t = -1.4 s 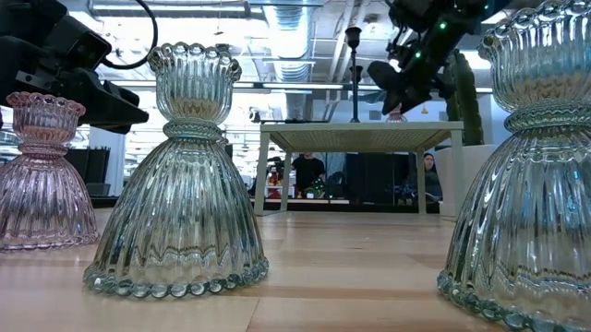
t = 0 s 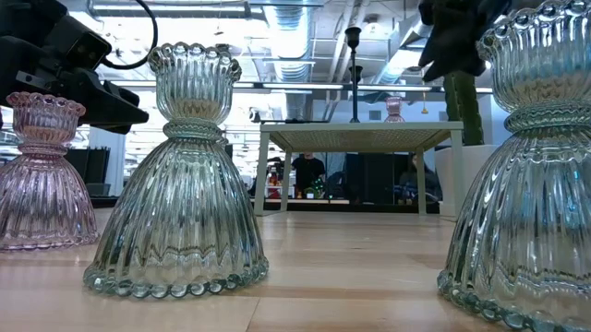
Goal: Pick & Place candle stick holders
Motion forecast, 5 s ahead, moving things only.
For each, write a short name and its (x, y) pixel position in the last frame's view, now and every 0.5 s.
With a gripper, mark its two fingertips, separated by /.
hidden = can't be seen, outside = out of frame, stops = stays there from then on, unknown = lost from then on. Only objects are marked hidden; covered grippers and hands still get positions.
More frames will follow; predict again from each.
robot's left gripper: (148, 124)/(148, 124) (148, 124)/(148, 124) (148, 124)/(148, 124) (148, 124)/(148, 124) (149, 122)/(148, 122) (134, 124)/(134, 124) (155, 145)/(146, 143) (171, 155)/(145, 149) (206, 164)/(188, 161) (231, 167)/(214, 162) (233, 170)/(224, 167)
robot's right gripper: (420, 67)/(424, 81) (429, 37)/(429, 38) (435, 4)/(435, 4) (435, 18)/(435, 18) (420, 37)/(420, 37) (387, 44)/(387, 44) (377, 37)/(377, 37) (367, 36)/(367, 36) stops

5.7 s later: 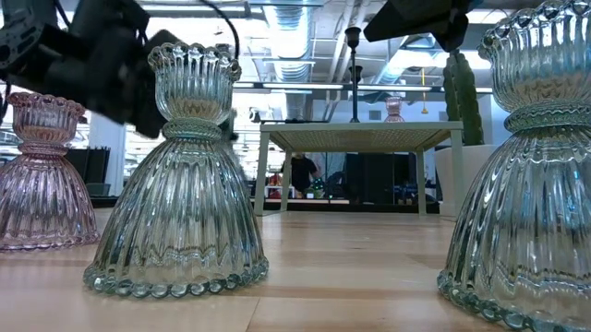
clear ribbed glass candlestick holder: (218, 154) (235, 59) (274, 55) (303, 96) (308, 112) stops
robot's left gripper: (237, 140)/(229, 133) (241, 42)/(237, 30) (279, 46)/(280, 39) (308, 88)/(312, 82) (308, 113)/(313, 110) (309, 114)/(316, 109) (309, 105)/(318, 98) (301, 61)/(307, 50) (241, 46)/(240, 43) (165, 52)/(164, 51) (117, 86)/(117, 85)
robot's right gripper: (367, 37)/(367, 37) (367, 37)/(367, 37) (367, 38)/(367, 38) (368, 37)/(368, 37) (372, 39)/(372, 39) (372, 39)/(372, 39) (372, 39)/(372, 39) (373, 41)/(373, 41) (384, 29)/(384, 29) outside outside

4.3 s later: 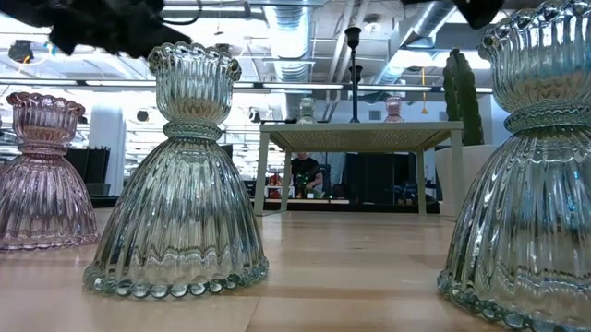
pink ribbed glass candlestick holder: (42, 173) (42, 173) (42, 173) (42, 173) (42, 173) (42, 173) (45, 174) (74, 176) (159, 182) (227, 184) (257, 184)
robot's left gripper: (192, 48)/(192, 48) (131, 72)/(130, 72) (111, 73)/(111, 73) (97, 40)/(97, 40) (60, 112)/(60, 112) (2, 124)/(1, 124) outside (26, 185)/(26, 185) (145, 168)/(145, 168) (208, 155)/(207, 155) (247, 160)/(247, 160)
robot's right gripper: (400, 0)/(400, 0) outside outside outside outside outside outside outside (381, 25)/(381, 25) (338, 85)/(338, 85) (319, 110)/(319, 110)

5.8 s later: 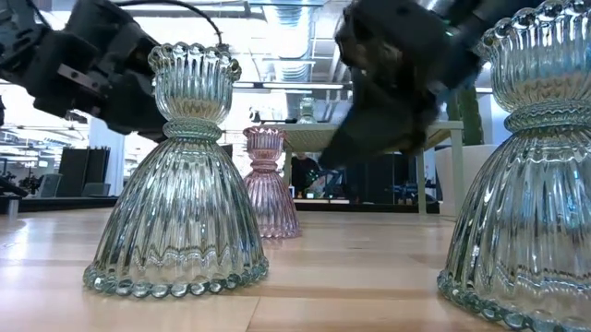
pink ribbed glass candlestick holder: (265, 184) (264, 184) (263, 184) (261, 184) (259, 184) (259, 183) (263, 181) (276, 163) (312, 112) (363, 62) (382, 79)
robot's right gripper: (319, 162)/(319, 162) (292, 176)/(303, 189) (259, 140)/(278, 162) (246, 130)/(264, 155) (235, 133)/(255, 156) (238, 137)/(250, 152) (239, 135)/(251, 150) (252, 126)/(264, 142) (287, 63)/(296, 81) (356, 26)/(365, 41) (383, 47)/(394, 56)

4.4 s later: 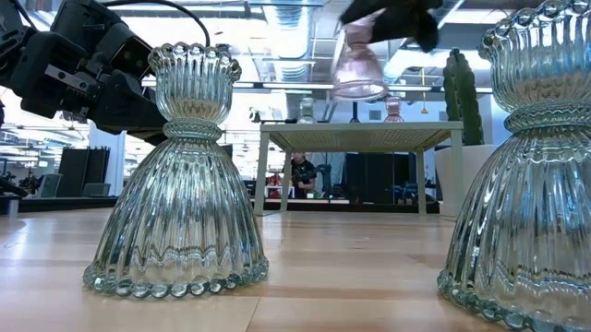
pink ribbed glass candlestick holder: (359, 58) (378, 75) (397, 93) (401, 102) (397, 105) stops
robot's right gripper: (343, 24)/(351, 41) (381, 39)/(391, 49) (388, 74)/(400, 79) (385, 91)/(399, 95) (393, 84)/(411, 91) (415, 38)/(421, 58) (437, 29)/(436, 30) (431, 33)/(431, 33) (426, 111)/(426, 111) (416, 114)/(416, 114) (452, 160)/(452, 160)

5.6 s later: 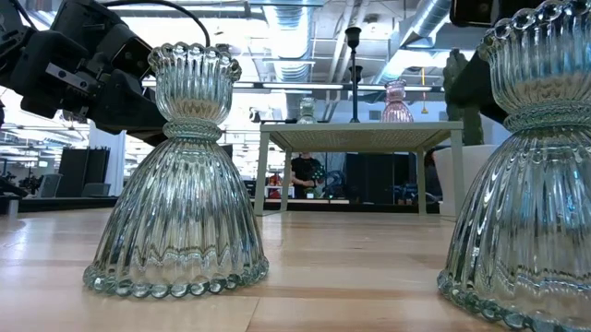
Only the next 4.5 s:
clear ribbed glass candlestick holder: (543, 173) (543, 173) (543, 173) (543, 173) (543, 173) (543, 173) (543, 173) (550, 170) (562, 164) (527, 152)
robot's right gripper: (455, 99)/(455, 99) (469, 44)/(469, 44) (501, 71)/(501, 71) (519, 39)/(519, 39) outside (589, 9)/(587, 37) (555, 11)/(557, 72) (556, 59)/(557, 112) (583, 79)/(582, 129) (540, 111)/(539, 120)

